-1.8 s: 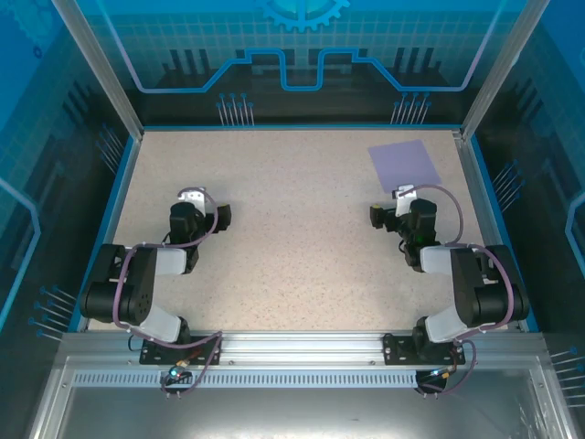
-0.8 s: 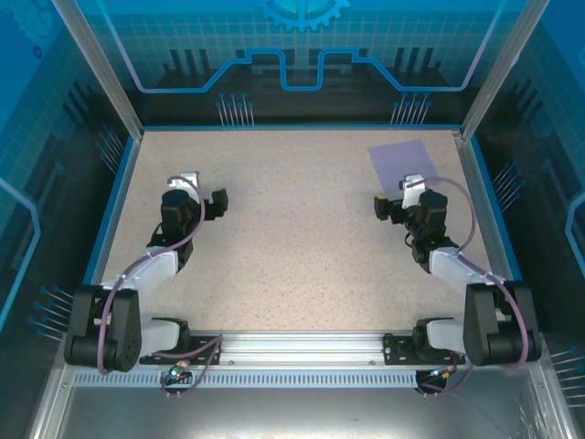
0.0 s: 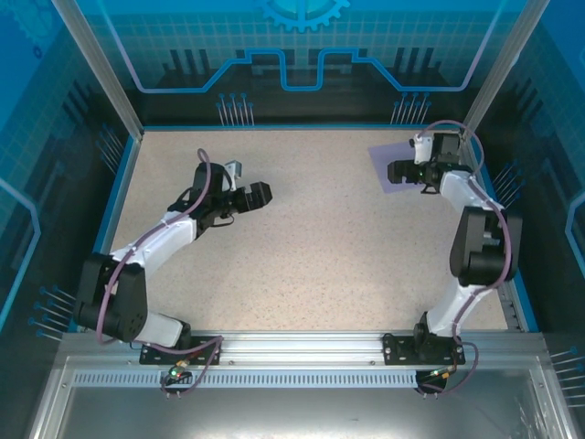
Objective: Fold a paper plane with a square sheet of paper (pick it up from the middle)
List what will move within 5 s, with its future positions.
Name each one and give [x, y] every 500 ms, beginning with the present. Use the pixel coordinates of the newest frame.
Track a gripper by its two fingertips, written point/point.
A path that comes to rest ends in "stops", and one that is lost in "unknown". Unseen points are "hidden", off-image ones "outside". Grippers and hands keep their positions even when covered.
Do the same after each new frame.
purple paper sheet: [403, 166] [403, 166] [401, 167] [382, 171] [357, 181] [354, 198] [354, 202] [354, 202] [346, 206] [327, 224] [316, 248]
robot's left gripper: [245, 200]/[269, 193] [255, 204]/[279, 197] [257, 204]/[281, 198] [257, 208]/[281, 201] [254, 210]/[279, 204] [247, 217]/[272, 212] [242, 222]/[267, 219] stops
robot's right gripper: [392, 171]/[419, 169] [394, 170]/[421, 171] [387, 181]/[414, 179] [368, 186]/[395, 180] [341, 198]/[366, 190] [326, 223]/[353, 216] [318, 245]/[348, 238] [336, 208]/[366, 213] [336, 210]/[364, 214] [314, 235]/[344, 235] [301, 267]/[331, 263]

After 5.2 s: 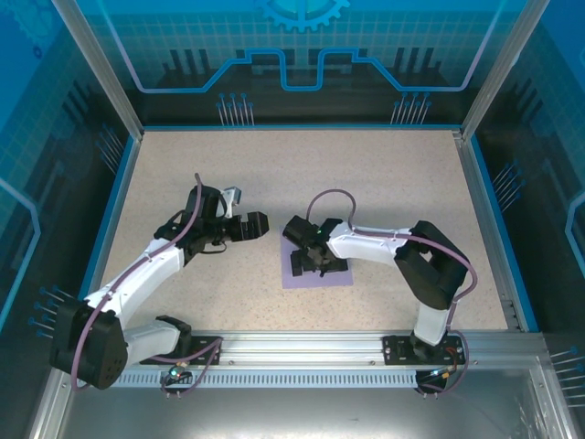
purple paper sheet: [315, 256] [315, 256] [315, 256] [314, 256] [315, 254] [308, 247] [287, 239] [293, 252] [303, 260] stops
robot's left gripper: [241, 228]/[267, 224] [241, 228]/[266, 225] [241, 229]/[266, 225] [241, 230]/[266, 227] [241, 231]/[266, 227] [240, 232]/[266, 228] [224, 226]/[251, 220] [243, 232]/[266, 224] [258, 240]/[280, 232] [270, 244]/[291, 238] [286, 256]/[295, 254]
robot's right gripper: [303, 269]/[334, 265] [298, 251]/[329, 250] [300, 252]/[330, 251] [300, 252]/[327, 250] [305, 250]/[322, 248] [305, 243]/[314, 242] [281, 229]/[287, 230] [297, 251]/[302, 252] [304, 257]/[310, 258] stops

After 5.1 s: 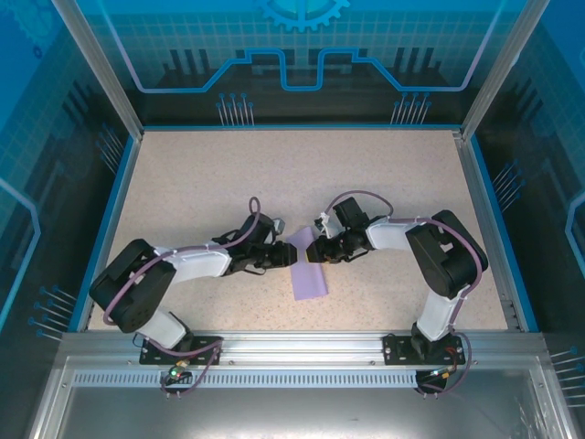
robot's left gripper: [287, 258]/[296, 257] [291, 263]/[297, 262] [292, 262]/[298, 262] [294, 261]/[301, 261] [292, 255]/[300, 255] [281, 248]/[289, 248] [275, 251]/[283, 250] [274, 253]/[283, 252] [274, 253]/[283, 251] [280, 255]/[289, 253] [290, 263]/[296, 262]
robot's right gripper: [307, 260]/[312, 260] [305, 259]/[313, 260] [311, 251]/[323, 251] stops

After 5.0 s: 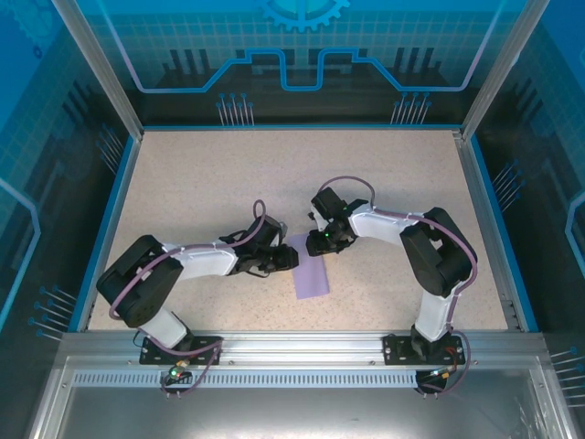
robot's right gripper: [312, 252]/[322, 250] [312, 252]/[322, 250] [312, 252]/[322, 250] [314, 251]/[329, 249] [315, 247]/[318, 248] [315, 255]/[318, 256] [319, 258]/[321, 259] [318, 254]/[319, 255] [320, 251]/[321, 252] [316, 239]/[318, 239] [318, 243]/[320, 243]

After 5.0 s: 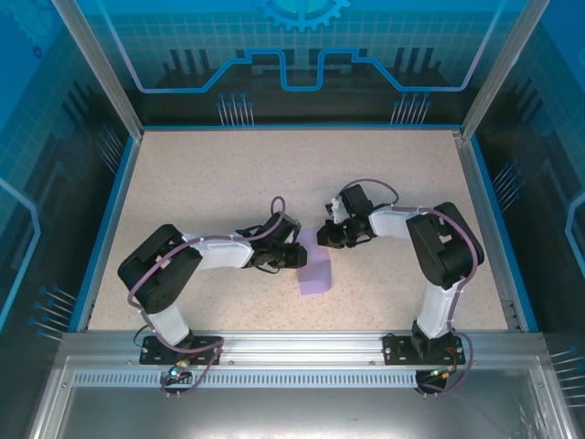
robot's right gripper: [318, 243]/[320, 243] [323, 238]/[325, 238] [318, 233]/[320, 234] [322, 230]/[323, 230] [326, 226]/[327, 226] [318, 260]/[319, 260] [321, 267]/[322, 267] [329, 277]/[330, 277] [318, 276]/[319, 276] [321, 284]/[323, 284] [322, 285]/[323, 285]

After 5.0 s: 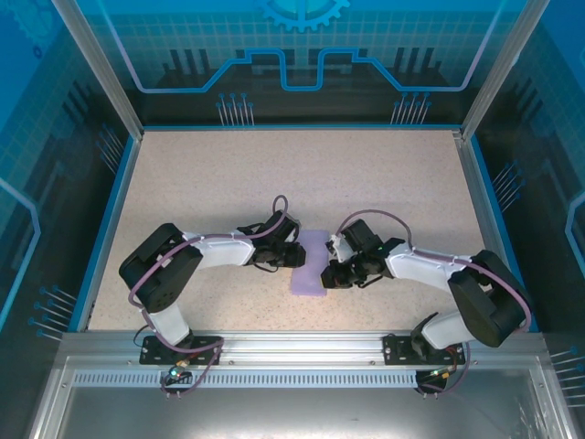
robot's left gripper: [295, 260]/[301, 260] [295, 260]/[301, 261] [295, 260]/[301, 261] [295, 260]/[301, 260] [296, 260]/[302, 261] [296, 260]/[302, 260] [293, 261]/[301, 261] [285, 257]/[303, 257] [284, 283]/[302, 277] [292, 284]/[308, 279] [293, 282]/[307, 277]
robot's right gripper: [322, 285]/[323, 285] [323, 295]/[324, 295] [327, 295]/[328, 295] [320, 289]/[321, 289] [332, 291]/[333, 291] [316, 267]/[317, 267] [322, 269]/[324, 269] [323, 267]/[327, 268] [325, 270]/[328, 270] stops

